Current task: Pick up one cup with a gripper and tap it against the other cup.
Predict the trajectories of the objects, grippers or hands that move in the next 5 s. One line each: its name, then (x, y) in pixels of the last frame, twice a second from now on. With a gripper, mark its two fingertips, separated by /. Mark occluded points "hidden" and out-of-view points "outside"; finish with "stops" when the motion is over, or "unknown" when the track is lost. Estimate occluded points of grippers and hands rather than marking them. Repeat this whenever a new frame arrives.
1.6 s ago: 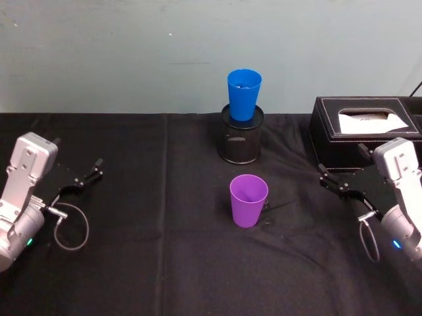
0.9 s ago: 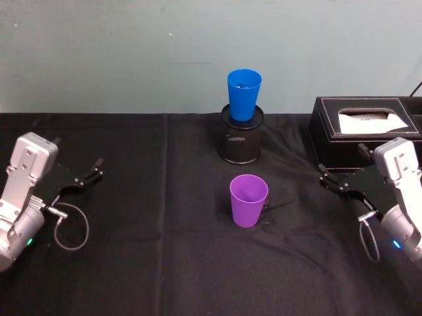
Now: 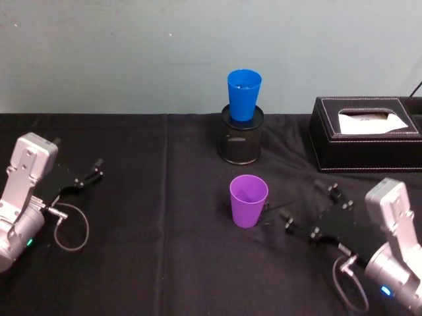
purple plastic cup: (249, 200) (249, 200) (249, 199) (248, 199) (247, 199) (246, 199) (249, 183) (253, 164) (257, 144) (258, 139) (258, 139)
robot's right gripper: (282, 211)/(315, 184) (251, 223)/(282, 195) (237, 205)/(267, 179) (227, 200)/(257, 174) (224, 201)/(253, 176) (224, 200)/(251, 177) (229, 192)/(251, 174) (239, 152)/(261, 134) (238, 135)/(261, 118) stops

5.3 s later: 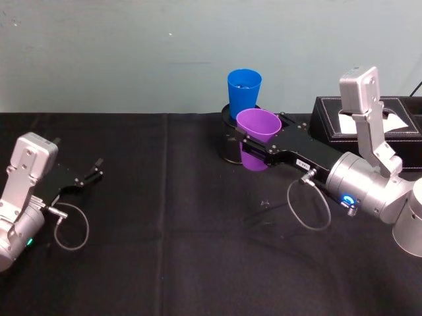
purple plastic cup: (258, 139) (258, 139) (258, 139) (258, 139) (258, 139) (258, 139) (258, 139) (258, 139) (258, 138) (259, 137) (253, 130)
robot's right gripper: (237, 132)/(260, 115) (237, 132)/(260, 115) (237, 132)/(260, 115) (237, 132)/(260, 115) (237, 132)/(260, 115) (237, 132)/(260, 115) (237, 132)/(260, 115) (237, 132)/(260, 115) (237, 132)/(260, 115) (240, 131)/(263, 117) (234, 122)/(257, 109)

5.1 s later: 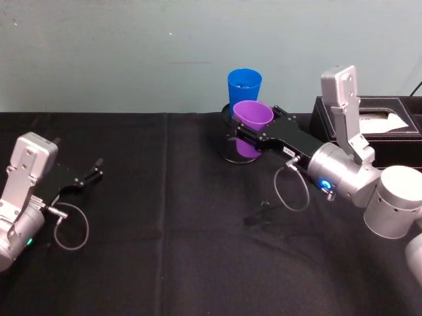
purple plastic cup: (252, 128) (252, 117) (251, 106) (251, 98) (250, 94) (249, 91) stops
robot's right gripper: (233, 120)/(256, 107) (233, 107)/(255, 95) (233, 97)/(256, 86) (233, 89)/(256, 79) (232, 85)/(255, 74) (231, 82)/(254, 72) stops

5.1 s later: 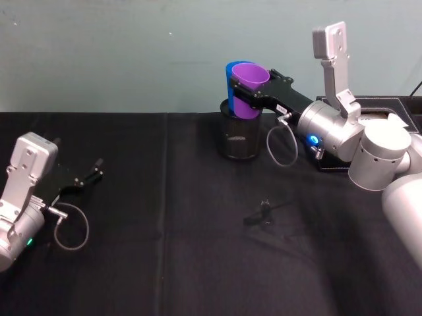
purple plastic cup: (249, 90) (249, 90) (249, 90) (249, 90) (249, 90) (249, 90) (249, 90) (246, 93) (247, 116) (253, 151) (254, 170)
robot's right gripper: (231, 81)/(254, 71) (231, 81)/(254, 71) (231, 81)/(254, 71) (231, 81)/(254, 71) (231, 81)/(254, 71) (231, 81)/(254, 71) (231, 81)/(254, 71) (228, 85)/(251, 74) (229, 109)/(252, 96) (233, 144)/(256, 128) (239, 176)/(263, 161)

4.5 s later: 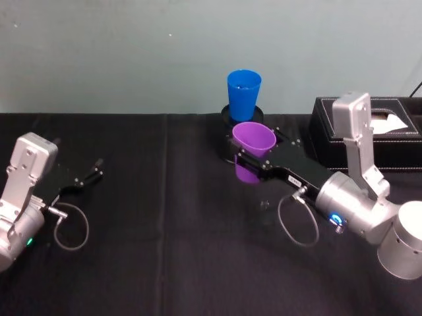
purple plastic cup: (253, 151) (254, 170) (255, 189) (253, 197) stops
robot's right gripper: (233, 144)/(256, 128) (239, 176)/(263, 161) (237, 190)/(261, 175) (234, 193)/(258, 178) (231, 192)/(255, 177) (232, 191)/(256, 177) (229, 194)/(259, 175) (228, 195)/(261, 175) (235, 161)/(270, 141) (281, 137)/(321, 126) (297, 146)/(337, 138)

